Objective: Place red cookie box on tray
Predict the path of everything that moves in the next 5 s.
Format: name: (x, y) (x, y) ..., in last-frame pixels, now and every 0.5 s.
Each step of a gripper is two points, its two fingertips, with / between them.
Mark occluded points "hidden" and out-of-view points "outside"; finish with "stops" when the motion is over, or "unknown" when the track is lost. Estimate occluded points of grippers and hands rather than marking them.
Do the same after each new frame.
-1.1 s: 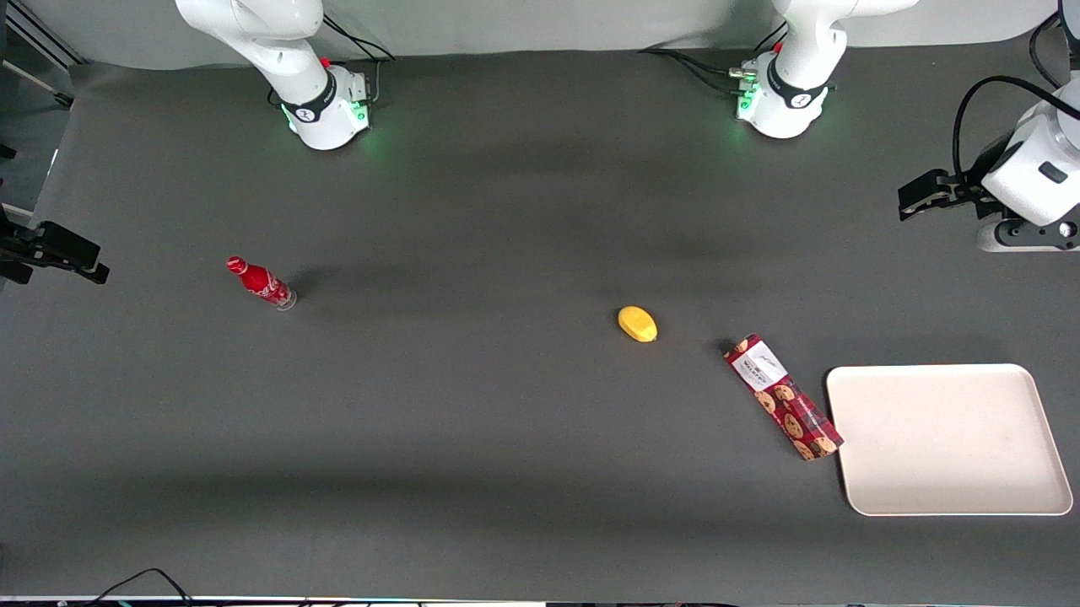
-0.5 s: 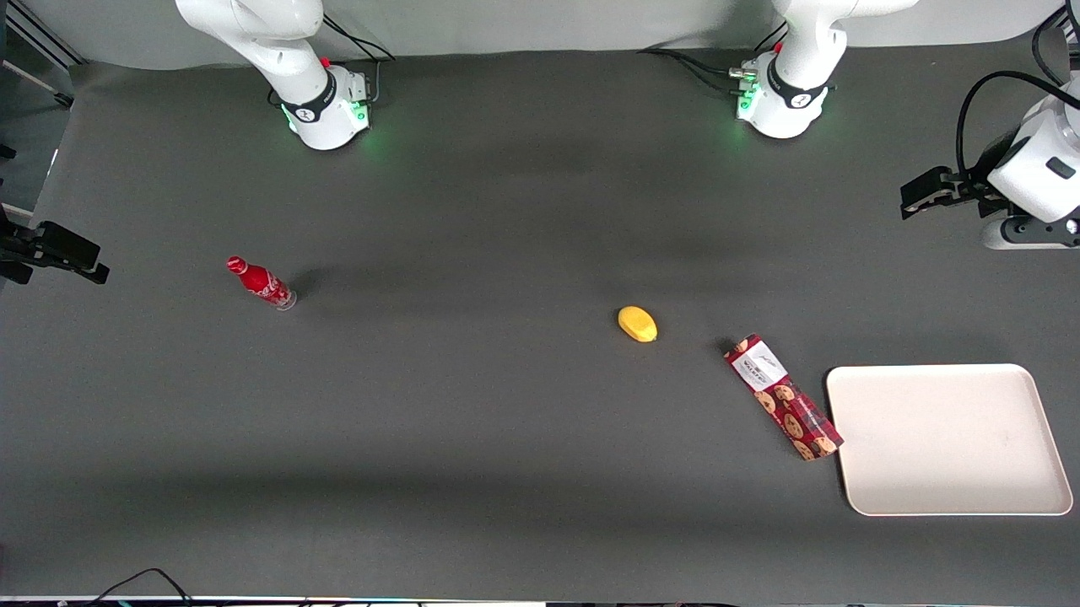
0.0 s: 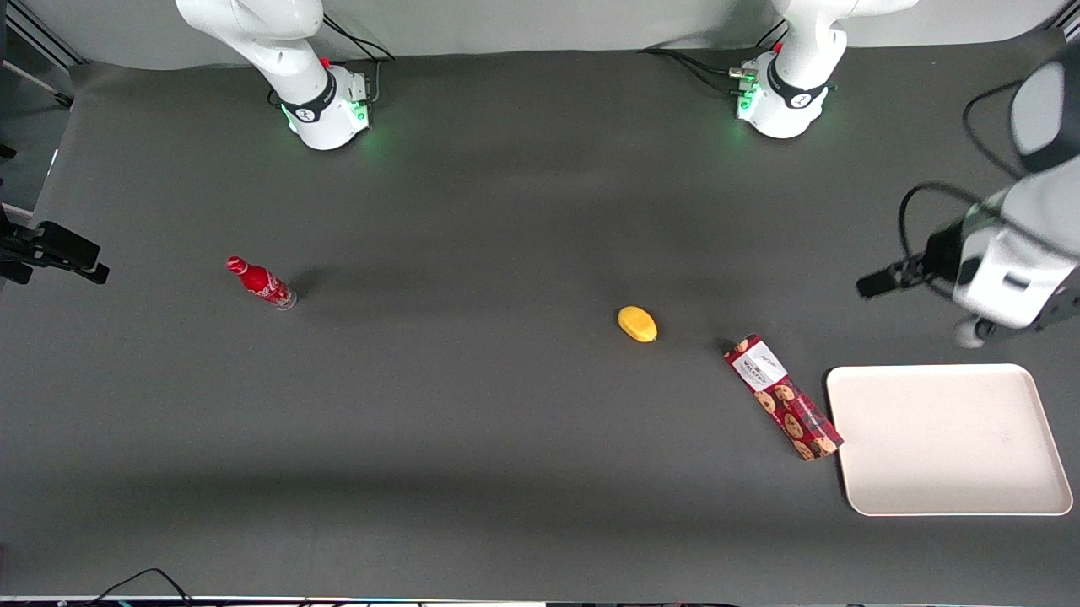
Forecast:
red cookie box: (783, 398) (783, 398) (783, 398) (783, 398) (809, 403) (947, 402) (1058, 407) (1031, 422) (1033, 433) stops
right gripper: (857, 283)/(864, 295) (795, 377)/(800, 391) (769, 405)/(776, 415) (770, 402)/(775, 415) (799, 406)/(804, 419) (936, 399)/(939, 413) (1041, 393)/(1044, 408) (1013, 409)/(1016, 422) (1014, 420)/(1018, 433) (1021, 407)/(1023, 419) (1070, 361)/(1071, 374)

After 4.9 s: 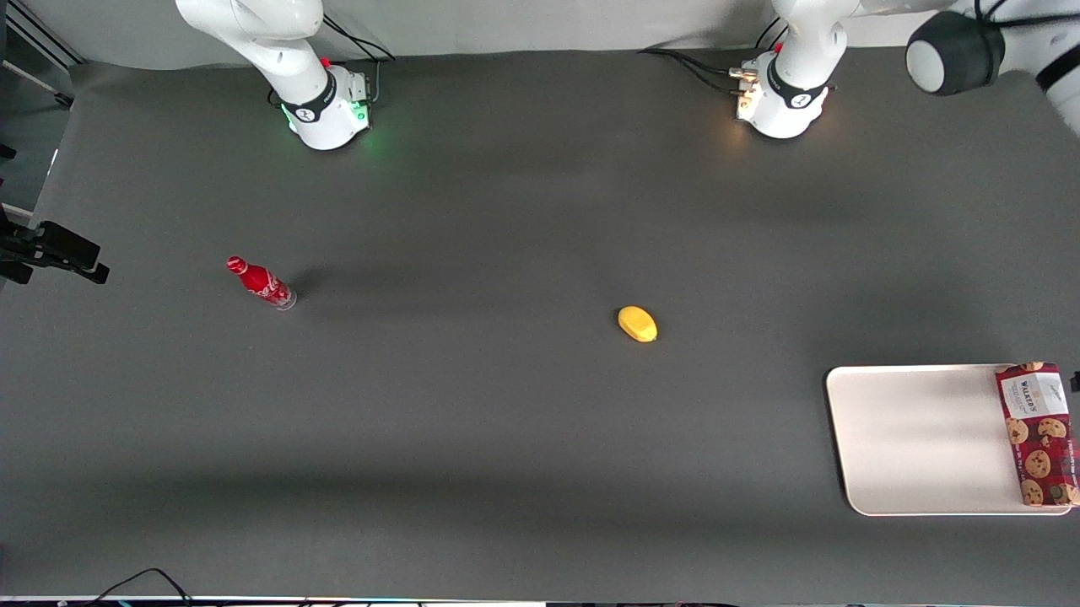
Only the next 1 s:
right gripper: (1072, 376)/(1073, 390) (1062, 305)/(1064, 318) (953, 229)/(947, 252)

